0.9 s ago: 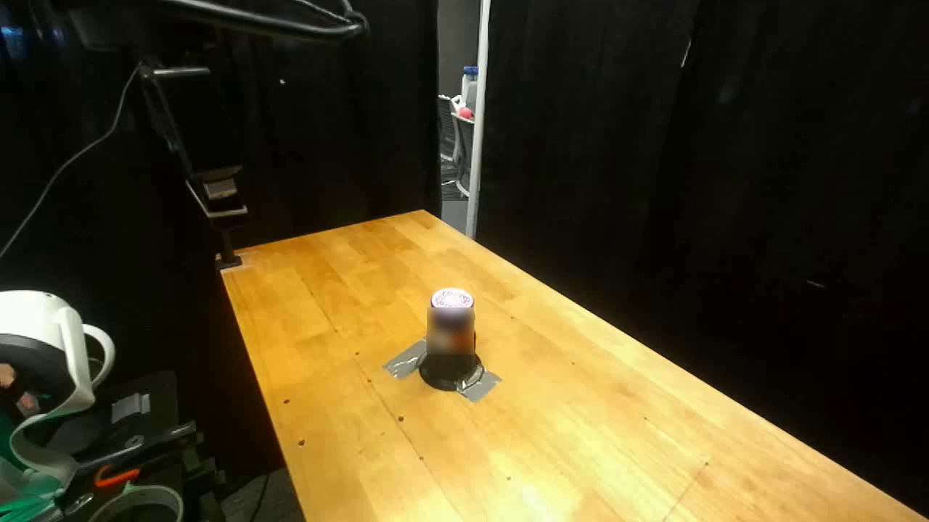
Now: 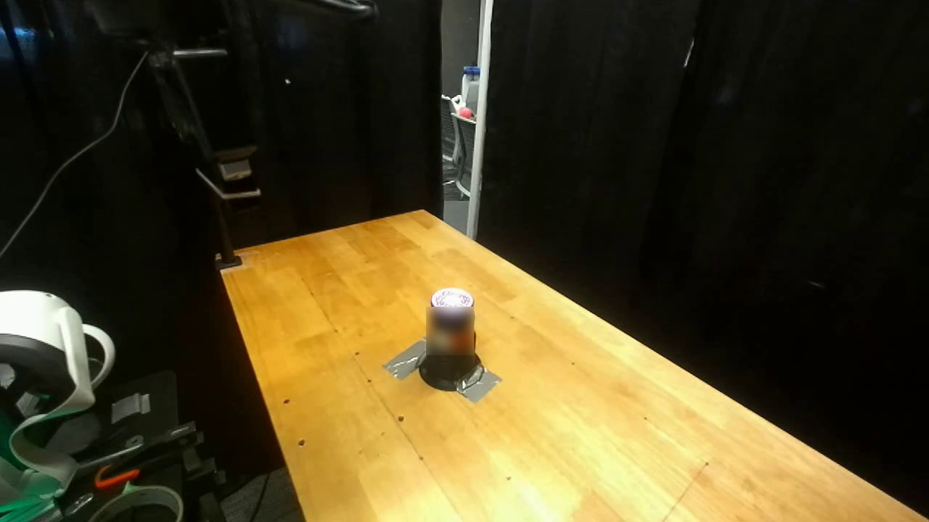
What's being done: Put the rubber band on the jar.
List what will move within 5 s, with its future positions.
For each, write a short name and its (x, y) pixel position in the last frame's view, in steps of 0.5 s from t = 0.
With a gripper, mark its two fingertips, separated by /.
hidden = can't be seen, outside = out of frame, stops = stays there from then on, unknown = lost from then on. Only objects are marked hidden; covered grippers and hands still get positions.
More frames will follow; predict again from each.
thin beige rubber band: (228, 187) (304, 167) (405, 183) (462, 210) (475, 246) (475, 282) (465, 296) (456, 303) (443, 304) (434, 313) (422, 323)
gripper: (250, 209)/(224, 185) (326, 183)/(282, 170) (435, 199)/(392, 191) (487, 222)/(445, 213) (496, 263)/(456, 248) (495, 298)/(458, 280) (479, 319)/(445, 297) (473, 323)/(440, 301) (458, 326)/(426, 301) (448, 333)/(418, 306) (426, 339)/(411, 325)

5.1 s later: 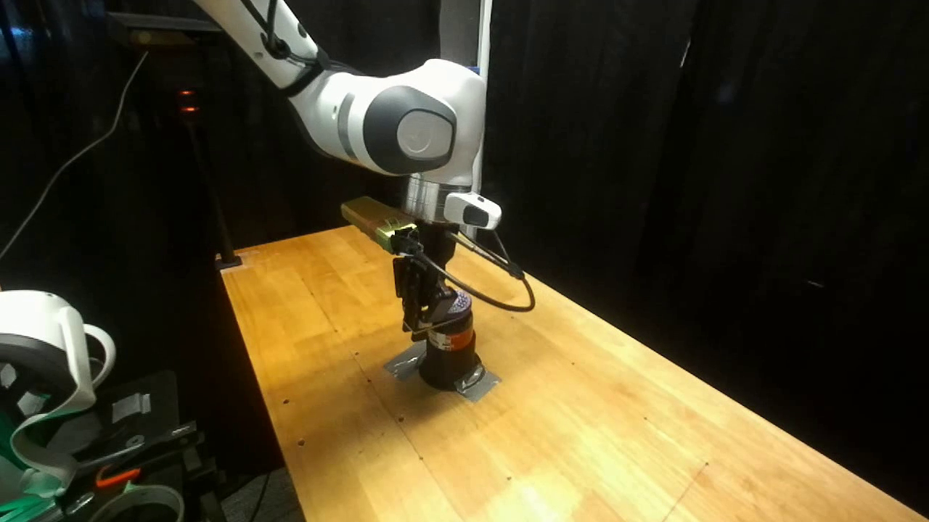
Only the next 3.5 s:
thin beige rubber band: (418, 326) (419, 317) (427, 314) (435, 312) (443, 310) (447, 312) stops
gripper: (419, 339)/(409, 329) (419, 327)/(417, 324) (413, 327)/(411, 325) (422, 307)/(419, 306) (424, 308)/(421, 306) (431, 307)/(428, 306) (429, 291)/(427, 290) (424, 283)/(413, 279)

